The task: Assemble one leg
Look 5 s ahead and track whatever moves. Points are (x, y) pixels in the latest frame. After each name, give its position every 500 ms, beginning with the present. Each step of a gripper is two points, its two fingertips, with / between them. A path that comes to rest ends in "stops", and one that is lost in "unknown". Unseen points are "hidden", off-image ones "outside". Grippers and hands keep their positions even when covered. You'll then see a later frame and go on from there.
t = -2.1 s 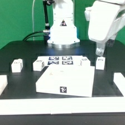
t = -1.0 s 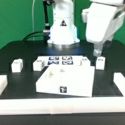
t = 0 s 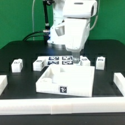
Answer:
white square tabletop: (68, 79) (68, 79) (67, 80) (66, 81) (66, 82) (77, 83) (87, 85) (90, 85) (94, 85) stops
gripper: (75, 62)/(78, 55) (63, 70)/(67, 63) (65, 76)/(68, 69) (65, 74)/(67, 70) (66, 72)/(66, 72) (67, 72)/(67, 71) (76, 75)/(76, 75) (82, 76)/(82, 75) (84, 76)/(83, 75) (85, 79)/(82, 72) (84, 79)/(82, 71)

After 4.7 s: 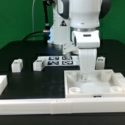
gripper: (85, 80)/(82, 71) (83, 73)/(81, 66) (81, 64)/(81, 58) (78, 64)/(84, 58) (78, 62)/(94, 59) (89, 60)/(107, 60) (90, 60)/(108, 59) (89, 57)/(106, 57) (91, 55)/(108, 55) (95, 58)/(112, 59) (92, 61)/(109, 61)

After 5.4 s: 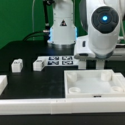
white table leg with tags: (100, 63) (100, 63) (100, 57) (101, 49) (103, 49) (106, 45) (109, 44) (111, 50) (117, 52) (118, 59) (119, 66)
gripper: (95, 61)/(105, 61) (97, 61)/(104, 61) (96, 54)/(103, 54) (97, 47)/(105, 47) (99, 50)/(107, 49) (101, 44)/(110, 43) (103, 45)/(112, 43) (110, 53)/(120, 52) (110, 56)/(120, 55) (112, 70)/(123, 68) (111, 71)/(122, 69)

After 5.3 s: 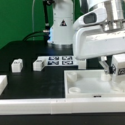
white table leg with tags: (120, 70) (119, 71) (118, 72) (118, 73) (118, 76) (116, 78) stops
gripper: (112, 73)/(122, 71) (110, 77)/(120, 75) (109, 77)/(120, 76) (111, 74)/(122, 73) (112, 78)/(122, 77) (109, 82)/(119, 80) (102, 83)/(124, 80) (103, 77)/outside (105, 67)/outside (104, 71)/outside (102, 75)/outside

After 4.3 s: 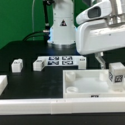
white square tabletop: (92, 85) (92, 85) (92, 85) (93, 85) (94, 85) stops
white table leg with tags: (116, 78) (116, 78) (116, 78) (116, 78) (116, 78) (117, 78) (118, 79) (118, 79) stops
gripper: (107, 69)/outside (102, 73)/outside (101, 77)/outside (109, 75)/(120, 72) (109, 74)/(120, 73) (112, 73)/(123, 75) (113, 72)/(121, 77) (108, 71)/outside (106, 74)/outside (107, 78)/outside (112, 77)/(124, 73)

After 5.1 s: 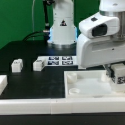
gripper: (113, 76)/(124, 74) (114, 76)/outside (116, 75)/outside (116, 75)/outside (107, 76)/outside (109, 80)/outside (111, 81)/outside (114, 80)/(124, 78) (113, 79)/outside (115, 77)/(124, 81) (112, 76)/outside

